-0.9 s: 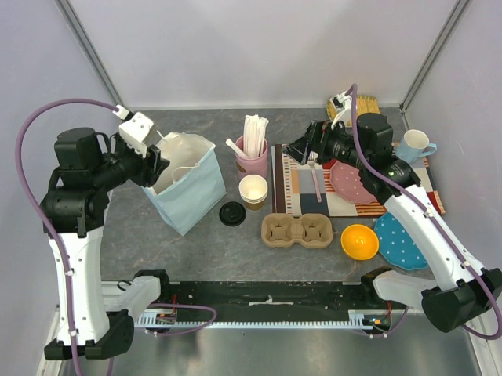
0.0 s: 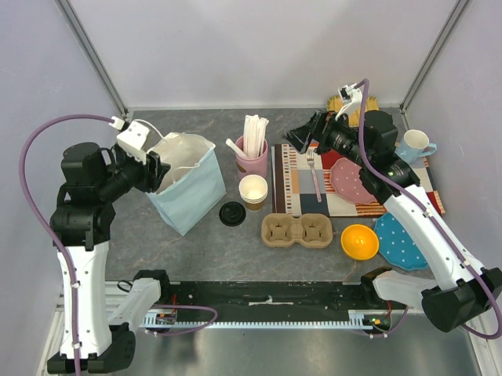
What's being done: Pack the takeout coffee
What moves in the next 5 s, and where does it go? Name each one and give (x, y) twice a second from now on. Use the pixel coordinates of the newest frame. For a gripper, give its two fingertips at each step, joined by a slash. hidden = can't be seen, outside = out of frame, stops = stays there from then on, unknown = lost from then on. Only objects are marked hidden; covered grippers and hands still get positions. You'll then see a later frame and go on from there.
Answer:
white wrapped straw: (240, 152) (240, 152) (240, 152) hidden hidden hidden hidden hidden hidden (195, 107) hidden
robot's left gripper: (155, 156)/(170, 164) (181, 132)/(193, 144) (253, 124)/(260, 134) (245, 135)/(247, 146) (242, 148)/(242, 157) (238, 149)/(237, 157) (237, 152)/(237, 152) (240, 151)/(240, 151) (236, 138)/(236, 138) (196, 112)/(196, 112) (129, 136)/(129, 136)
robot's right gripper: (283, 133)/(303, 129) (287, 130)/(308, 128) (297, 139)/(321, 138) (301, 144)/(326, 142) (301, 145)/(326, 143) (303, 146)/(327, 143) (302, 147)/(327, 144) (300, 148)/(325, 146) (300, 148)/(324, 146) (299, 149)/(323, 146) (292, 148)/(314, 145)

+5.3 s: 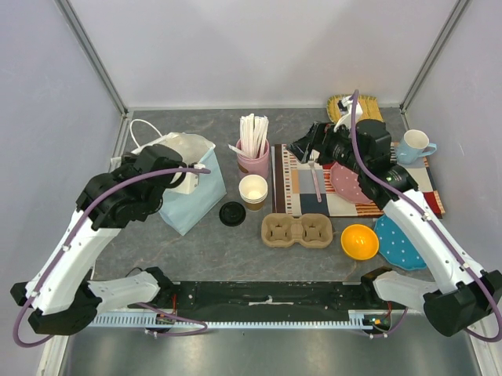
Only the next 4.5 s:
robot's left gripper: (129, 155)/(129, 155) (142, 158)/(142, 158) (148, 144)/(146, 177) (143, 97)/(170, 127) (179, 178)/(203, 200) (182, 191)/(206, 207) (180, 166)/(206, 188) (201, 194)/(214, 228) (207, 219)/(214, 250) (196, 206)/(213, 229)
robot's right gripper: (288, 146)/(310, 143) (291, 143)/(312, 141) (291, 143)/(312, 141) (290, 146)/(312, 143) (300, 153)/(325, 152) (328, 170)/(355, 175) (323, 167)/(350, 170) (321, 165)/(347, 168) (320, 164)/(346, 167) (325, 171)/(352, 175)

